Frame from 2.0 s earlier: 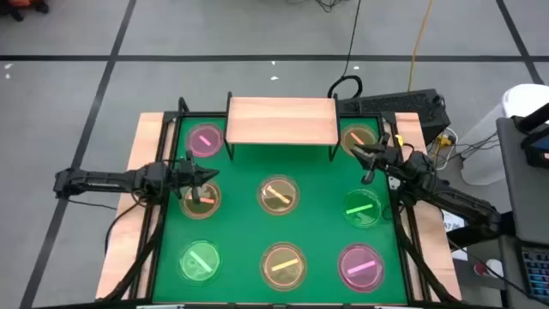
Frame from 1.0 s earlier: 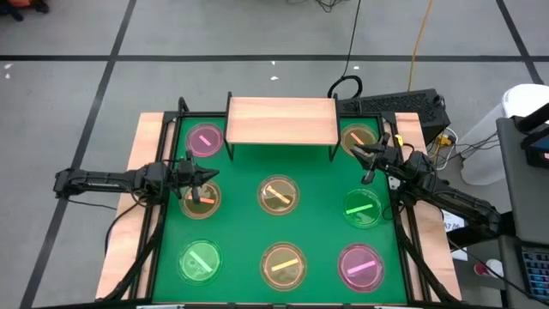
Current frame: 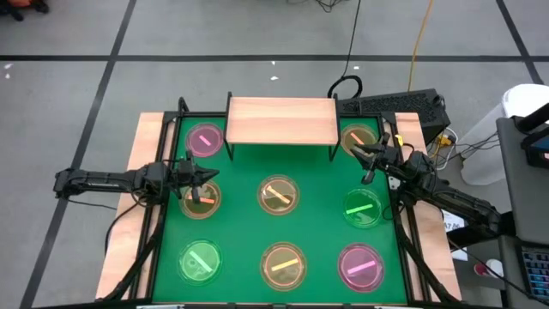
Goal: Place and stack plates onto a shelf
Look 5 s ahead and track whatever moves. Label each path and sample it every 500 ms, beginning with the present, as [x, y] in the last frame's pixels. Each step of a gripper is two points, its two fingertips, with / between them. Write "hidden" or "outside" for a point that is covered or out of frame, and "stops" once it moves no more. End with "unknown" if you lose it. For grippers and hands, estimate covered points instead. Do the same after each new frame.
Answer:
robot's right gripper: [351, 150]/[353, 146] [351, 150]/[353, 146] [351, 151]/[353, 146] [351, 152]/[351, 149] [351, 151]/[351, 149] [352, 150]/[351, 148] [354, 150]/[354, 147] [337, 157]/[338, 154] [326, 165]/[328, 162] [322, 171]/[324, 167] [299, 202]/[299, 196]

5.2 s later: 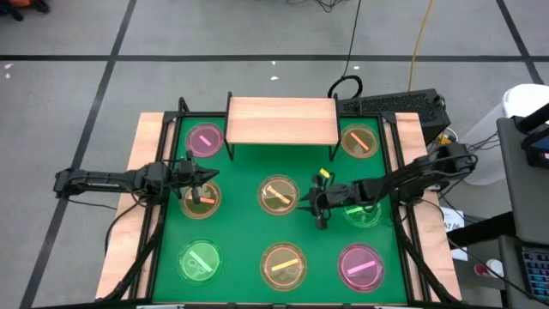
orange plate with yellow tape: [278, 195] [278, 195] [285, 191] [285, 187] [276, 186] [277, 164] [280, 136] [289, 116] [306, 109] [310, 114] [310, 116]
robot's right gripper: [294, 209]/[294, 203] [289, 216]/[288, 206] [288, 209]/[288, 204] [286, 209]/[286, 209] [275, 209]/[275, 209] [279, 189]/[279, 189] [279, 148]/[279, 148] [281, 122]/[281, 122] [297, 119]/[297, 119] [301, 129]/[301, 129] [295, 135]/[296, 133]

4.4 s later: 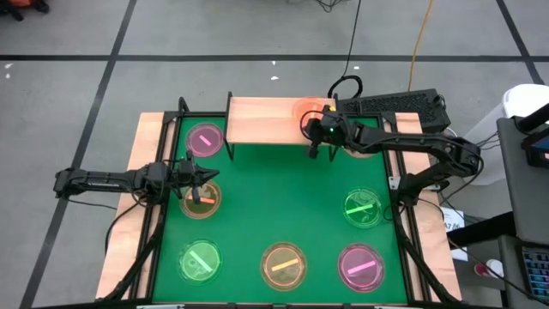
robot's left gripper: [219, 173]/[219, 173] [219, 173]/[219, 173] [219, 173]/[219, 173] [219, 173]/[219, 173] [219, 173]/[219, 173] [216, 164]/[216, 164] [209, 154]/[209, 154] [223, 163]/[223, 163] [217, 189]/[217, 189] [212, 209]/[212, 209] [210, 219]/[210, 219]
robot's right gripper: [300, 126]/[300, 126] [296, 134]/[296, 133] [296, 133]/[298, 127] [304, 156]/[304, 150] [307, 186]/[307, 182] [310, 184]/[310, 179] stops

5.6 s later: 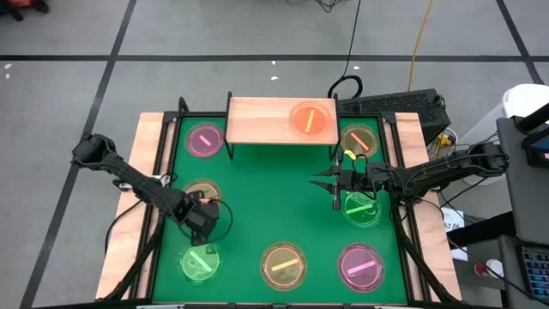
orange plate with orange tape: [200, 198] [200, 198] [200, 198] [200, 198] [201, 196] [201, 196] [201, 195] [202, 193] [204, 193] [224, 172] [256, 139]
robot's left gripper: [208, 223]/[208, 223] [207, 223]/[207, 225] [204, 220]/[204, 222] [204, 219]/[204, 221] [205, 220]/[205, 221] [202, 215]/[203, 217] [203, 214]/[203, 216] [205, 214]/[206, 216] [205, 214]/[205, 214] [222, 206]/[222, 206] [247, 164]/[247, 164]
robot's right gripper: [309, 180]/[309, 176] [309, 181]/[309, 176] [309, 181]/[309, 176] [309, 181]/[309, 176] [309, 181]/[309, 176] [309, 181]/[309, 176] [309, 181]/[309, 176] [309, 181]/[309, 176] [309, 181]/[309, 176] [309, 181]/[309, 176] [332, 176]/[332, 171]

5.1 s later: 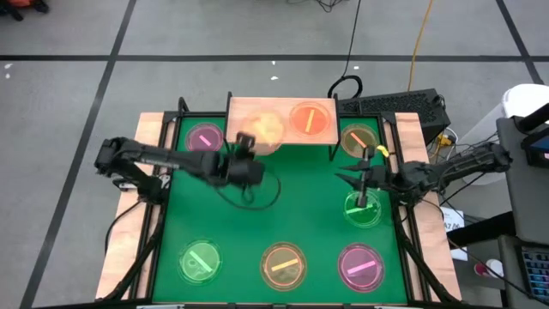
orange plate with orange tape: [262, 132] [294, 123] [311, 117] stops
robot's left gripper: [256, 151]/[256, 151] [294, 132]/[294, 132] [299, 132]/[299, 132] [299, 127]/[298, 130] [278, 123]/[278, 127] [247, 152]/[247, 156] [242, 168]/[243, 172] stops
robot's right gripper: [337, 174]/[338, 169] [341, 176]/[342, 171] [342, 176]/[342, 171] [342, 176]/[342, 171] [340, 177]/[340, 172] [332, 177]/[333, 172] [322, 197]/[322, 192] [334, 207]/[335, 203] [336, 213]/[338, 210] [340, 215]/[342, 212] [334, 222]/[335, 218]

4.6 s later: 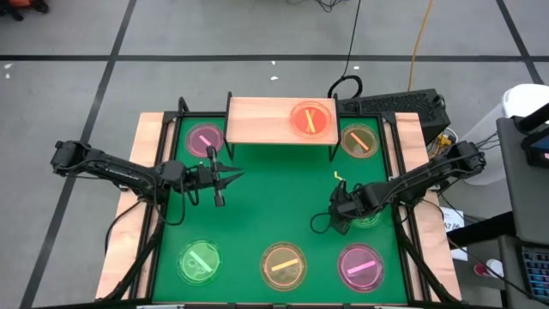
robot's right gripper: [339, 215]/[341, 212] [340, 220]/[342, 216] [341, 193]/[345, 185] [345, 216]/[348, 207] [346, 222]/[352, 210] [349, 218]/[350, 216] [348, 216]/[349, 215] [351, 221]/[356, 209] [348, 224]/[355, 212] [348, 227]/[353, 215] [353, 220]/[353, 219]

